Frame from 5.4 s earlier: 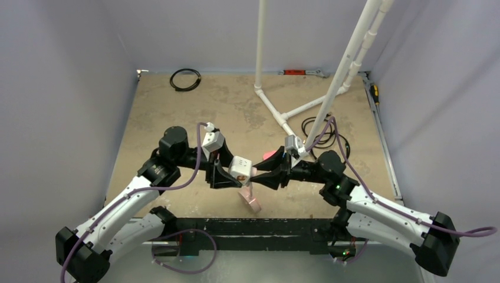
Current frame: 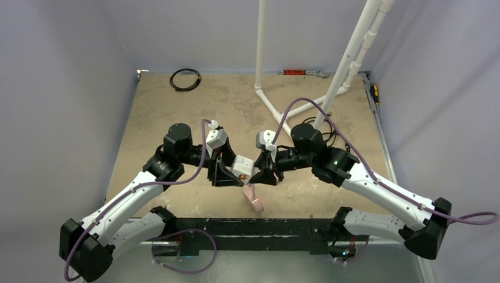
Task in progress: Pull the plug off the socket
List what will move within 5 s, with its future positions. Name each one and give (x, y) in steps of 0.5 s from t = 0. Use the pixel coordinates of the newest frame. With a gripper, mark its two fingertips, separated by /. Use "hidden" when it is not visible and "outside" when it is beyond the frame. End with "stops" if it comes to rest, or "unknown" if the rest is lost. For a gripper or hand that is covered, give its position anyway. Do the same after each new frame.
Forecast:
robot's right gripper: (250, 181)/(250, 171) (243, 178)/(244, 169) (241, 181)/(242, 172) (245, 185)/(245, 175) (246, 188)/(249, 167) (258, 177)/(265, 150) (257, 180)/(260, 154) (252, 176)/(254, 155) (249, 176)/(251, 157) stops

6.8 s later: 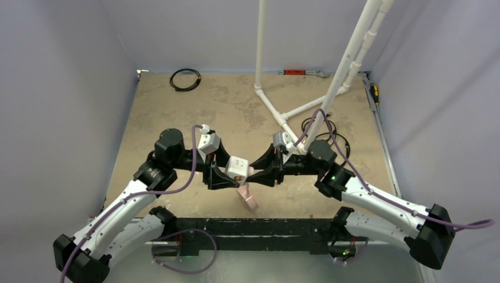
white cube socket: (237, 170) (237, 167) (238, 166) (241, 168) (235, 157) (234, 151) (237, 152) (241, 153) (244, 154) (248, 155) (251, 156)
pink plug: (250, 171) (250, 169) (251, 168) (254, 170) (248, 157) (246, 151) (250, 153) (253, 155) (256, 157) (259, 158) (262, 160)
round pink power strip: (248, 198) (248, 196) (250, 196) (252, 197) (249, 190) (249, 185) (250, 185) (252, 185) (254, 185) stops
robot's left gripper: (241, 167)/(240, 182) (240, 162)/(240, 177) (241, 166)/(240, 181) (242, 166)/(240, 181) (232, 147)/(237, 161) (236, 152)/(239, 167) (241, 160)/(243, 175) (244, 162)/(244, 177) (244, 163)/(244, 178) (245, 164)/(244, 179) (244, 158)/(246, 179)
robot's right gripper: (246, 179)/(246, 170) (246, 174)/(247, 165) (247, 179)/(247, 170) (251, 181)/(251, 170) (255, 171)/(259, 156) (260, 184)/(262, 155) (250, 176)/(253, 151) (243, 180)/(244, 159) (242, 180)/(243, 162) (243, 176)/(244, 162) (247, 172)/(249, 156)

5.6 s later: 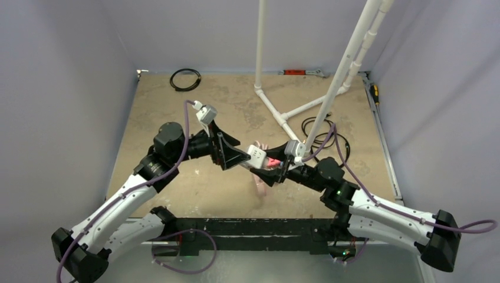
white cube socket: (255, 157) (255, 156) (255, 155) (250, 157) (246, 158) (242, 152) (240, 149) (239, 148) (237, 147) (235, 147) (233, 148)
pink plug: (266, 163) (266, 162) (266, 161) (257, 162) (251, 163) (247, 159) (244, 156) (243, 156) (242, 155) stops
round pink power strip: (259, 184) (261, 183) (263, 181) (252, 174) (249, 175) (250, 175) (250, 175) (249, 176) (248, 177) (249, 180) (250, 184)
robot's left gripper: (241, 142)/(250, 155) (245, 147)/(255, 154) (253, 154)/(257, 156) (249, 149)/(254, 156) (247, 151)/(250, 161) (240, 142)/(245, 151) (239, 141)/(245, 151) (238, 141)/(245, 150) (237, 140)/(244, 148) (234, 141)/(240, 148) (232, 141)/(239, 148)
robot's right gripper: (251, 168)/(258, 151) (251, 165)/(260, 149) (250, 165)/(259, 149) (254, 165)/(267, 142) (258, 169)/(268, 149) (248, 173)/(259, 157) (239, 165)/(252, 152) (237, 159)/(249, 148) (239, 153)/(247, 147) (235, 156)/(243, 151) (234, 157)/(242, 152)

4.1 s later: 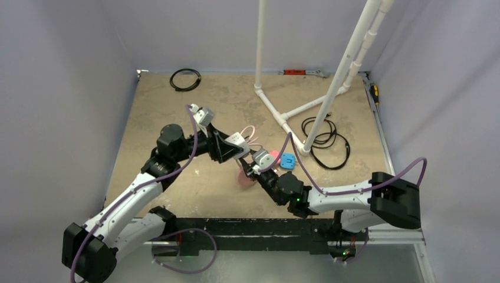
white cube socket: (237, 146) (235, 147) (233, 149) (232, 149) (231, 150) (231, 153) (231, 155) (230, 152) (227, 150) (228, 154) (234, 156)
pink plug: (241, 155) (240, 157) (239, 158) (238, 158) (238, 160) (239, 162) (239, 165) (237, 162) (235, 160) (236, 163) (243, 163)
round pink power strip: (248, 177) (249, 181) (250, 185) (251, 185) (251, 186) (253, 188) (254, 191) (252, 190) (250, 188) (254, 193) (265, 196)
robot's left gripper: (236, 139)/(242, 147) (233, 140)/(240, 147) (232, 142)/(238, 148) (230, 143)/(237, 149) (230, 141)/(236, 146) (229, 144)/(235, 150) (228, 148)/(234, 154) (227, 145)/(233, 150) (223, 140)/(230, 145) (221, 143)/(229, 148) (223, 130)/(224, 131)
robot's right gripper: (239, 153)/(246, 147) (234, 156)/(242, 151) (234, 158)/(241, 152) (233, 159)/(240, 153) (231, 158)/(239, 154) (232, 163)/(239, 157) (234, 167)/(241, 161) (235, 164)/(242, 158) (229, 160)/(236, 155) (231, 165)/(237, 160) (242, 171)/(249, 166)

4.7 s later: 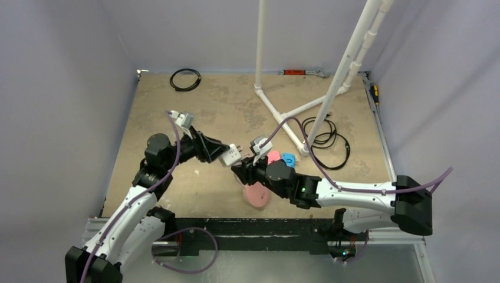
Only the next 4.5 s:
white cube socket: (230, 156) (238, 156) (243, 155) (245, 155) (243, 155) (239, 154) (235, 152) (232, 152) (234, 153) (237, 152)
pink plug: (238, 164) (247, 162) (252, 161) (255, 160) (253, 161) (249, 159) (245, 158) (241, 157) (245, 158) (248, 156)
round pink power strip: (257, 195) (272, 197) (279, 197) (277, 193) (277, 192) (272, 190) (269, 189) (270, 189) (273, 190) (275, 187)
robot's left gripper: (221, 141)/(228, 145) (221, 127)/(229, 133) (224, 133)/(233, 142) (242, 145)/(246, 151) (245, 151)/(250, 157) (245, 151)/(249, 156) (231, 142)/(240, 152) (229, 145)/(239, 153) (233, 146)/(242, 153) (232, 142)/(244, 151)
robot's right gripper: (233, 165)/(240, 161) (242, 166)/(249, 160) (252, 161)/(259, 154) (251, 162)/(258, 155) (249, 163)/(256, 156) (249, 163)/(255, 156) (243, 163)/(259, 149) (242, 166)/(255, 151) (238, 162)/(246, 154) (244, 163)/(246, 162)

